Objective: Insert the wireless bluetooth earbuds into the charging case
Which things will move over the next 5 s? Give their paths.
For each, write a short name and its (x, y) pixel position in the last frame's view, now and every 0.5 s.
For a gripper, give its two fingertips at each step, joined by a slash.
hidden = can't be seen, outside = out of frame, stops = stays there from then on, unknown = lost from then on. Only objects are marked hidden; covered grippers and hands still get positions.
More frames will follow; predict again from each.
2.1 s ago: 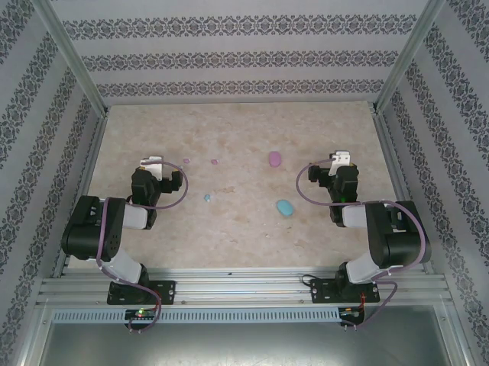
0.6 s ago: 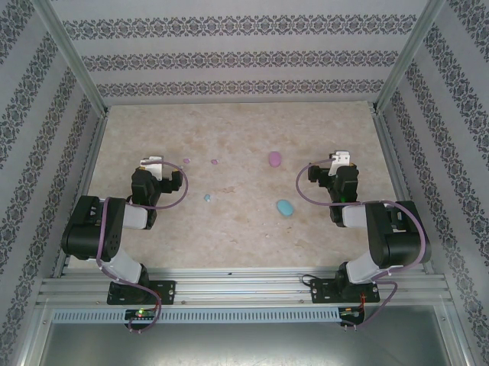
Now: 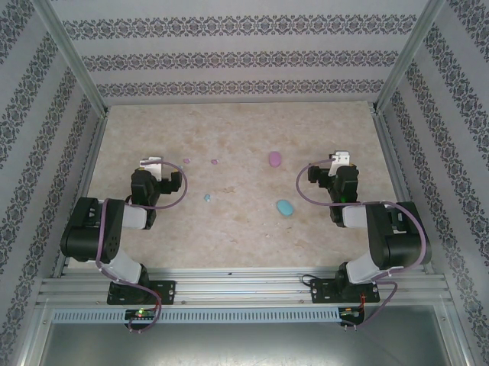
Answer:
blue charging case: (285, 207) (285, 207) (285, 207) (285, 207) hidden hidden (250, 201) (246, 201) (245, 200) (244, 196) (239, 179)
robot's left gripper: (149, 168)/(175, 170) (137, 146)/(165, 144) (158, 177)/(182, 173) (181, 200)/(204, 198) (184, 201)/(206, 198) (188, 194)/(204, 191) (225, 193)/(234, 191) (235, 198)/(244, 195) (240, 196)/(245, 193) (243, 192)/(245, 191) (230, 171)/(232, 170)
robot's right gripper: (316, 163)/(342, 164) (313, 153)/(338, 155) (281, 201)/(305, 196) (275, 215)/(293, 206) (281, 216)/(291, 210) (272, 211)/(279, 205) (249, 211)/(255, 203) (245, 209)/(250, 201) (244, 208)/(250, 200) (243, 206)/(251, 197) (246, 182)/(262, 175)

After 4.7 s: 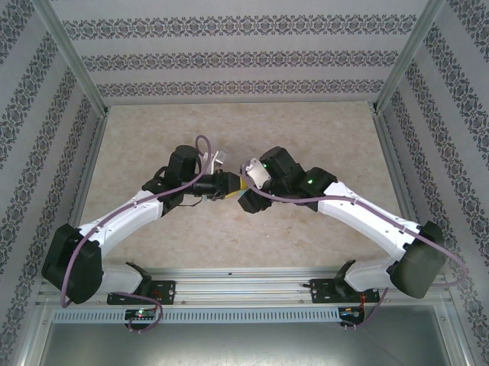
blue charging case: (244, 193) (236, 170) (230, 154) (229, 149) (226, 147) (228, 153) (235, 167) (232, 174) stops
robot's left gripper: (243, 188)/(245, 186) (225, 163)/(227, 161) (224, 152)/(224, 150) (223, 147)/(224, 145) (221, 143)/(221, 141) (203, 146)/(209, 143) (202, 158)/(212, 176) (220, 168)/(226, 187) (224, 167)/(228, 182) (226, 167)/(230, 181) (228, 169)/(230, 179)
robot's right gripper: (241, 201)/(252, 192) (252, 163)/(268, 163) (236, 154)/(246, 163) (230, 146)/(237, 156) (229, 145)/(231, 149) (236, 153)/(238, 157) (240, 168)/(243, 172) (236, 174)/(238, 177) stops

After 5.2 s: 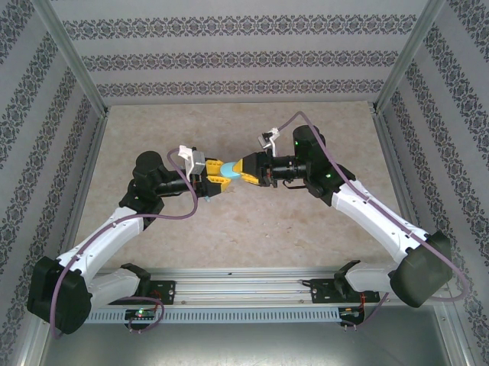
blue charging case: (231, 170) (232, 172) (231, 179) (230, 182) (231, 183) (231, 181) stops
robot's left gripper: (228, 170)/(230, 178) (229, 173)/(230, 180) (227, 180)/(227, 187) (227, 184)/(227, 190) (228, 185)/(228, 191) (228, 182)/(228, 188) (228, 184)/(228, 190) (228, 185)/(227, 191) (228, 181)/(226, 198) (228, 179)/(227, 197) (229, 184)/(228, 193)
robot's right gripper: (234, 171)/(237, 175) (243, 169)/(250, 172) (241, 191)/(252, 178) (239, 198)/(247, 179) (234, 192)/(238, 182) (235, 186)/(239, 177) (232, 169)/(238, 161) (230, 170)/(231, 169) stops

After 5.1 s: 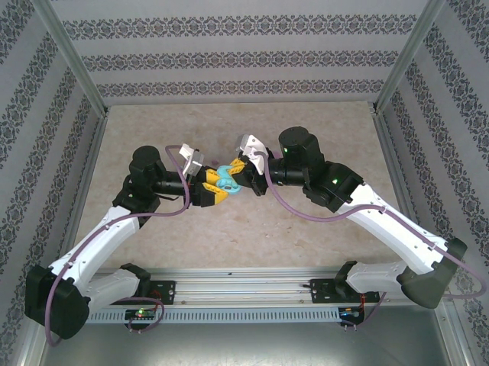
blue charging case: (228, 180) (219, 171) (210, 162) (199, 153) (164, 133) (156, 134) (158, 136) (161, 137) (161, 137) (164, 142) (196, 156)
blue earbud: hidden hidden hidden hidden (180, 168) hidden hidden hidden hidden hidden (224, 207)
robot's left gripper: (229, 184)/(228, 192) (224, 178)/(224, 185) (210, 164)/(211, 169) (198, 156)/(201, 160) (162, 137)/(167, 137) (153, 141)/(157, 139) (155, 142)/(160, 140) (157, 143)/(161, 140) (158, 142)/(162, 140) (161, 147)/(165, 145) (194, 158)/(197, 160)
robot's right gripper: (228, 172)/(229, 170) (224, 175)/(231, 165) (226, 171)/(235, 165) (218, 173)/(228, 170) (191, 169)/(200, 167) (169, 162)/(175, 160) (170, 162)/(179, 159) (171, 167)/(179, 164) (177, 169)/(180, 168) (201, 184)/(204, 183) (228, 182)/(236, 179)

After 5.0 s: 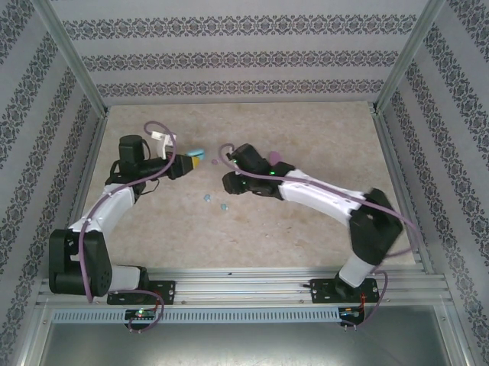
blue charging case: (196, 156) (219, 174) (218, 178) (217, 180) (217, 181) (218, 180) (212, 175) (199, 166) (185, 156) stops
robot's left gripper: (193, 158)/(196, 159) (217, 175)/(218, 181) (216, 178)/(217, 184) (217, 184)/(218, 190) (217, 186)/(218, 192) (218, 186)/(219, 192) (213, 182)/(214, 187) (198, 172)/(200, 176) (185, 162)/(188, 165) stops
robot's right gripper: (227, 182)/(236, 180) (232, 185)/(237, 183) (223, 182)/(229, 180) (216, 174)/(225, 171) (215, 174)/(227, 169) (219, 173)/(231, 168) (240, 184)/(252, 182) (240, 204)/(248, 203) (221, 204)/(228, 203) (219, 208)/(226, 207) (219, 209)/(225, 207)

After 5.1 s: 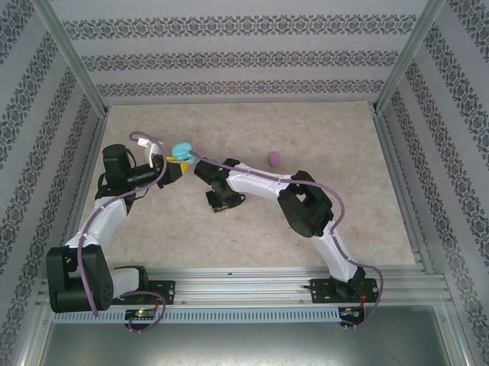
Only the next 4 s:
blue charging case: (183, 153) (186, 153) (189, 153) (197, 156) (207, 162) (217, 168) (222, 171) stops
robot's left gripper: (184, 161)/(186, 163) (184, 160)/(186, 162) (185, 160)/(187, 163) (208, 168)/(209, 172) (221, 173)/(223, 178) (222, 174)/(224, 180) stops
robot's right gripper: (220, 209)/(226, 207) (223, 210)/(226, 209) (234, 202)/(237, 202) (231, 177)/(234, 177) (221, 172)/(224, 172) (217, 173)/(220, 173) stops

